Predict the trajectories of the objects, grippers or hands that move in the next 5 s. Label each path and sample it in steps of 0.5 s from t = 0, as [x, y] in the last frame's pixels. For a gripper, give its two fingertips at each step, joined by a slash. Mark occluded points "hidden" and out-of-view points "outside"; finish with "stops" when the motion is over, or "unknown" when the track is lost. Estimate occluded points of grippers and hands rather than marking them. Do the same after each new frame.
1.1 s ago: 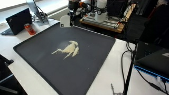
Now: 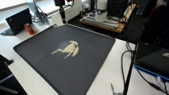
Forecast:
white plastic scraper: [59, 20] [53, 23] [48, 26] [46, 29] [48, 31] [50, 32] [53, 32] [60, 28] [62, 24] [65, 19] [69, 14]
gripper: [64, 23]/[64, 23] [59, 26]/[59, 26] [53, 29]/[53, 29] [53, 32]/[53, 32] [54, 33]/[54, 33] [55, 34]/[55, 34] [58, 33]/[58, 33] [64, 28]/[64, 29] [67, 25]/[68, 25] [70, 22]/[71, 22] [71, 18]/[72, 18]

